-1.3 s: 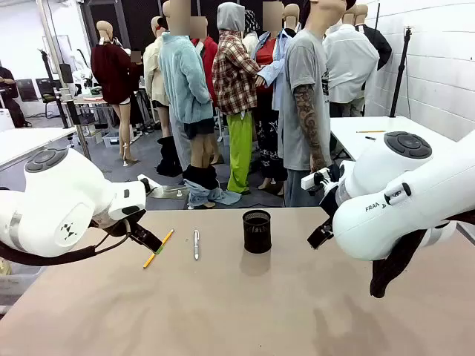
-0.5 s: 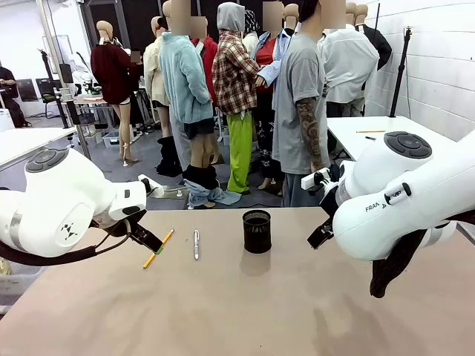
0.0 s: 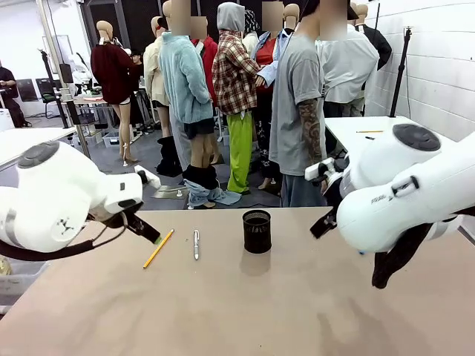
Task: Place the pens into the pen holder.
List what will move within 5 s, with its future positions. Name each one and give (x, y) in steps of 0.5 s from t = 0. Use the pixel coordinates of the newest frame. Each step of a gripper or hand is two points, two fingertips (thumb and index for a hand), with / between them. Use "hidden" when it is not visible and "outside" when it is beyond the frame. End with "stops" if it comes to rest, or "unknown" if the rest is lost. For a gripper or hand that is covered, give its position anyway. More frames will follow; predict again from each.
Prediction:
silver-white pen: hidden hidden hidden (399, 151) (394, 145) (390, 139) hidden hidden hidden hidden hidden
hand on the left: (323, 174)/(318, 183) (344, 164)/(343, 171) (365, 154)/(368, 158) (386, 144)/(393, 145) (386, 139)/(393, 139) (386, 133)/(393, 133) (376, 126)/(380, 127) (365, 118)/(368, 122) (359, 113)/(361, 119) (372, 124)/(379, 125) outside
robot's left gripper: (158, 244)/(136, 230) (87, 179)/(61, 168) outside outside stops
robot's right gripper: (338, 222)/(314, 237) (433, 155)/(397, 165) outside outside/(451, 163) (391, 212)/(362, 225) (399, 199)/(369, 212) (399, 210)/(370, 218) (376, 225)/(351, 231) (374, 237)/(349, 242) (370, 235)/(353, 240) (360, 240)/(355, 241)

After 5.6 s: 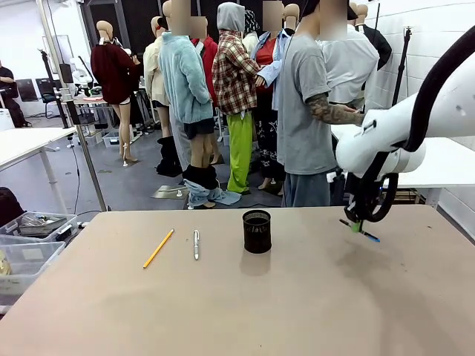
black pen with blue cap: (360, 231) (324, 216) (288, 200) (257, 190) (252, 198) (251, 205) (252, 205) (252, 225) (254, 231) stops
yellow pencil: hidden hidden hidden hidden (373, 131) hidden hidden hidden hidden hidden (354, 107)
hand on the left: outside outside outside outside (379, 128)/(384, 128) (377, 130)/(382, 131) outside outside outside outside (356, 106)/(361, 112)
robot's right gripper: (357, 231)/(355, 232) (323, 192)/(322, 193) (279, 175)/(279, 176) (252, 187)/(252, 188) (249, 195)/(250, 196) (247, 205)/(247, 207) (249, 204)/(250, 205) (252, 204)/(253, 207) (289, 189)/(288, 193) (404, 192)/(397, 195) outside

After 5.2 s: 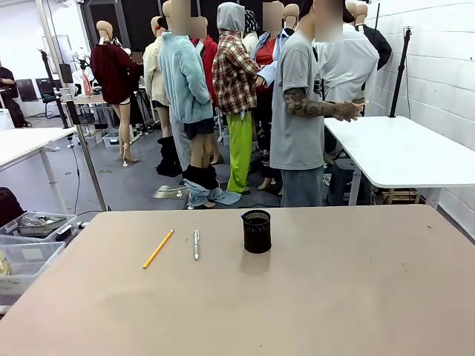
yellow pencil: (354, 107) (346, 107) (330, 109) (305, 113) (285, 117) (250, 124) (219, 128) (216, 131) (214, 134) (223, 142) (240, 138)
dark pen: (351, 110) (345, 108) (330, 110) (306, 114) (287, 119) (252, 126) (220, 129) (217, 132) (215, 135) (224, 142) (242, 139)
silver-white pen: (353, 108) (346, 108) (330, 110) (305, 113) (285, 117) (251, 125) (220, 129) (217, 132) (214, 134) (223, 142) (242, 139)
hand on the left: (356, 106)/(361, 112) (349, 106)/(353, 111) (332, 107)/(336, 113) (308, 111)/(312, 117) (290, 116)/(295, 123) (257, 125)/(262, 132) (225, 128)/(230, 136) (222, 132)/(228, 139) (220, 136)/(225, 142) (229, 140)/(234, 146) (247, 139)/(252, 144)
hand on the right: (354, 110)/(358, 117) (352, 116)/(354, 126) (343, 125)/(340, 140) (328, 139)/(319, 155) (315, 148)/(307, 161) (293, 148)/(286, 160) (275, 145)/(268, 159) (265, 150)/(259, 162) (255, 154)/(250, 166) (263, 160)/(258, 170) (288, 158)/(279, 168)
robot's left gripper: outside (8, 169)/outside (107, 169)/(82, 158) (108, 169)/(83, 157) (152, 212)/(130, 205) (162, 232)/(142, 226) (160, 232)/(141, 224) (170, 243)/(151, 235) (170, 252)/(152, 243) (165, 250)/(155, 245) (164, 250)/(163, 249)

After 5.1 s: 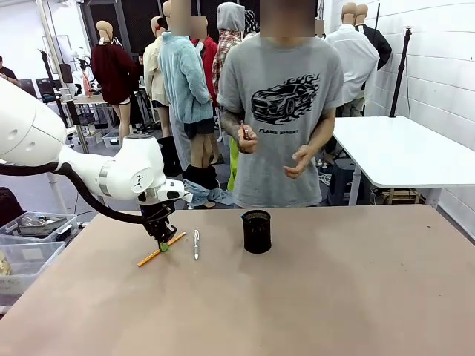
yellow pencil: (162, 249) (171, 234) (181, 220) (134, 180) (117, 168) (150, 163) (177, 160) (207, 162) (244, 177) (260, 193) (263, 203)
yellow pencil: (244, 136) (240, 149) (236, 162) (247, 201) (251, 217) (252, 222) stops
dark pen: (246, 138) (242, 150) (237, 162) (249, 201) (252, 223) (253, 231) stops
silver-white pen: (246, 138) (242, 151) (238, 163) (250, 199) (252, 221) (252, 228) stops
hand on the left: (251, 138)/(256, 143) (249, 149)/(256, 156) (248, 161)/(257, 170) (257, 200)/(264, 208) (240, 174)/(236, 181) (219, 186)/(211, 193) (215, 203)/(208, 211) (218, 201)/(213, 209) outside outside outside
hand on the right: (293, 157)/(284, 168) (291, 157)/(281, 168) (289, 157)/(279, 168) (294, 160)/(282, 170) (290, 164)/(279, 174) (302, 188)/(300, 198) (303, 202)/(306, 211) (298, 202)/(301, 211) (306, 200)/(309, 210) (313, 200)/(316, 210) (314, 201)/(317, 210)
robot's left gripper: (164, 250)/(163, 249) (174, 240)/(173, 239) (183, 222)/(183, 221) (141, 179)/(141, 178) (94, 164)/(94, 163) (153, 161)/(154, 161) (171, 162)/(172, 161) (212, 165)/(213, 164) (251, 179)/(252, 178) (264, 194)/(265, 193) (265, 202)/(266, 201)

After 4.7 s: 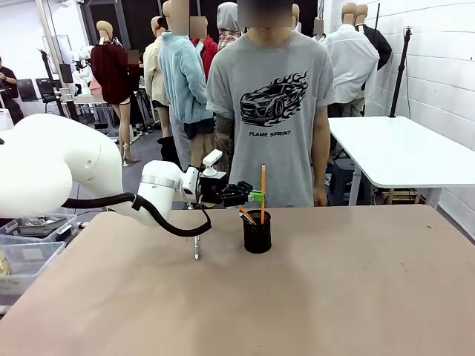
yellow pencil: (263, 199) (263, 205) (262, 214) (256, 221) (252, 223) stops
robot's left gripper: (265, 199)/(266, 198) (265, 203)/(266, 201) (262, 201)/(266, 196) (247, 185)/(253, 176) (190, 159)/(191, 153) (175, 170)/(166, 167) (186, 202)/(174, 202) (196, 229)/(182, 226) (198, 233)/(184, 230) (195, 242)/(180, 239) (205, 243)/(190, 241)

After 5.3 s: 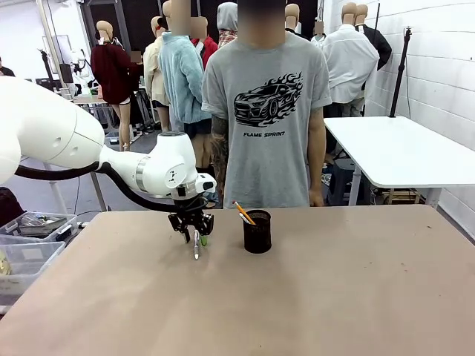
silver-white pen: (197, 245) (193, 245) (192, 246) (210, 213) (229, 180) (222, 167) (235, 168) (254, 177) (266, 188) (266, 197) (263, 200)
robot's left gripper: (204, 244)/(189, 242) (198, 244)/(192, 243) (197, 244)/(194, 243) (196, 218)/(193, 218) (232, 182)/(230, 181) (224, 166)/(223, 165) (238, 163)/(238, 161) (254, 167)/(254, 165) (273, 189)/(273, 187) (269, 195)/(269, 193) (267, 198)/(267, 196)

